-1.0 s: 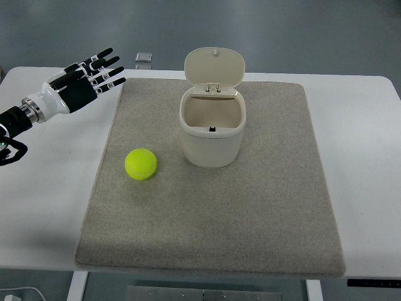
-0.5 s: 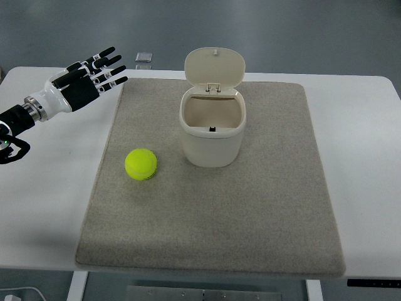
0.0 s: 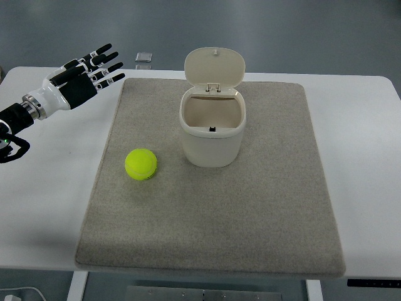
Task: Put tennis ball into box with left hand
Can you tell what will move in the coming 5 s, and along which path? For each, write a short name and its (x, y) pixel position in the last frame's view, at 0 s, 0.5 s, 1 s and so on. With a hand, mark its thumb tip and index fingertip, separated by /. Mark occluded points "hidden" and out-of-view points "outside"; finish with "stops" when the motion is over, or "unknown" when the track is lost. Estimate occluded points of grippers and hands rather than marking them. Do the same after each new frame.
yellow tennis ball: (141, 164) (141, 164) (141, 164) (141, 164) (141, 164) (141, 164) (140, 164) (140, 164) (139, 151) (153, 119) (180, 101)
black and white robot hand: (105, 57)/(111, 45) (100, 68)/(112, 50) (103, 100)/(117, 63) (106, 137)/(128, 89) (112, 159)/(144, 113) (121, 171)/(161, 132) (126, 176)/(165, 147) (130, 179)/(161, 157) (133, 167)/(160, 149) (146, 133)/(177, 118) (167, 111)/(206, 97)

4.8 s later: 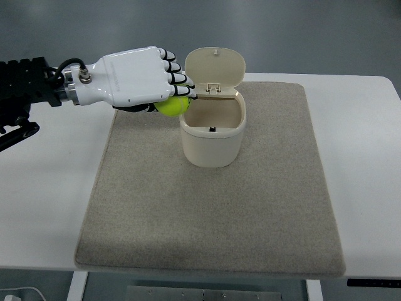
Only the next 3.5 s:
yellow tennis ball: (172, 98) (192, 104) (213, 111) (219, 117) (222, 124) stops
black and white robot hand: (160, 110)/(197, 98) (176, 112)/(219, 97) (192, 113)/(241, 96) (170, 115)/(213, 78) (140, 116)/(175, 57) (127, 88)/(134, 28) (92, 47)/(95, 24) (99, 48)/(106, 41)

